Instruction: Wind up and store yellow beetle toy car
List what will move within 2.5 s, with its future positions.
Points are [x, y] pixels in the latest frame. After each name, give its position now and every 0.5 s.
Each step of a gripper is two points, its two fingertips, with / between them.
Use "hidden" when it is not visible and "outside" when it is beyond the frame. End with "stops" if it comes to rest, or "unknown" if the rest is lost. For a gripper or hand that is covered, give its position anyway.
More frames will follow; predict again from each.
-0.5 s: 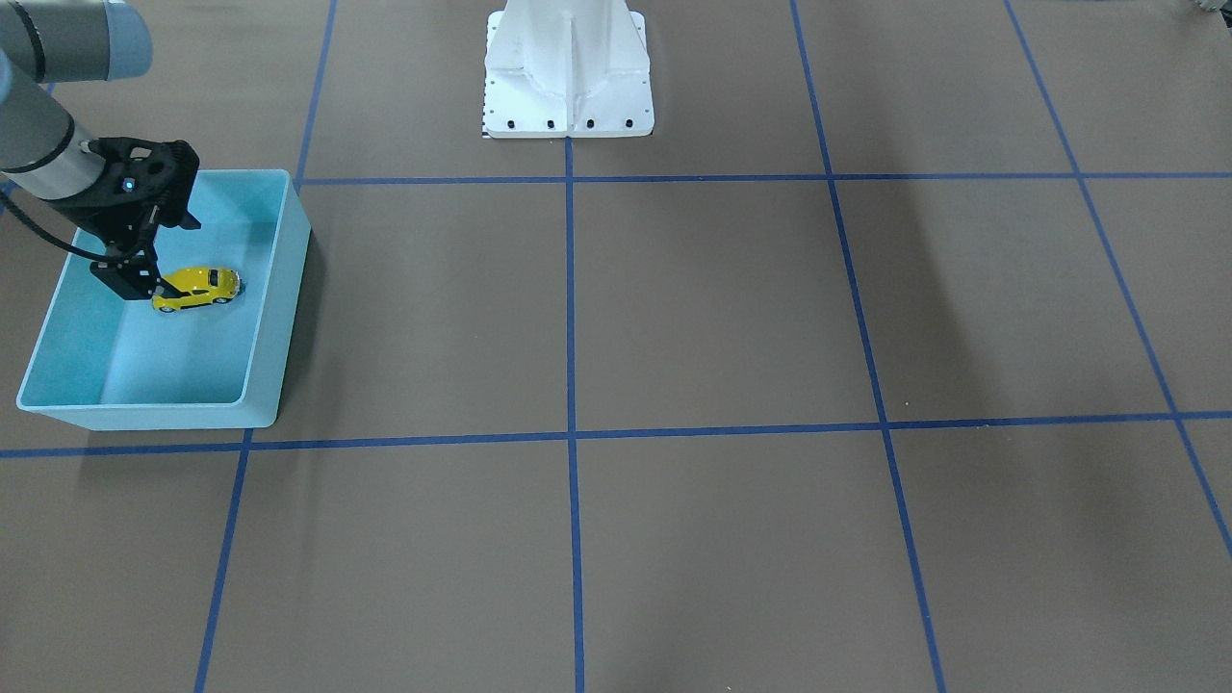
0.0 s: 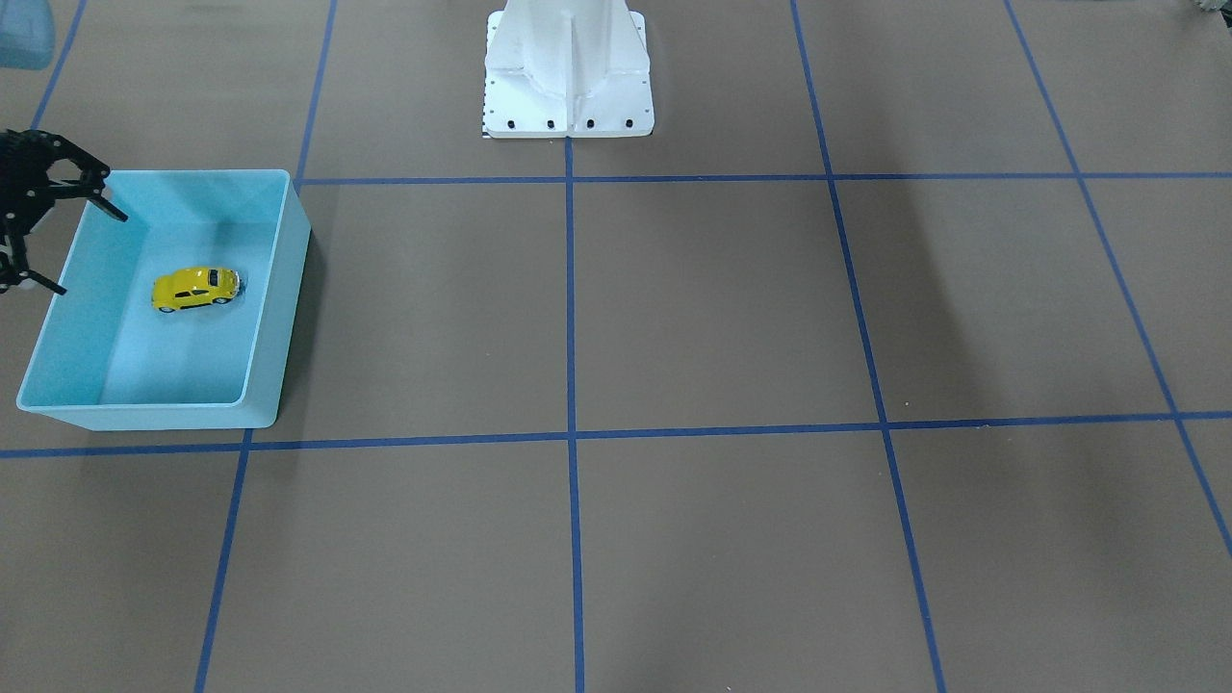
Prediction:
robot's right gripper: [86, 232]/[21, 295] outside outside outside outside outside

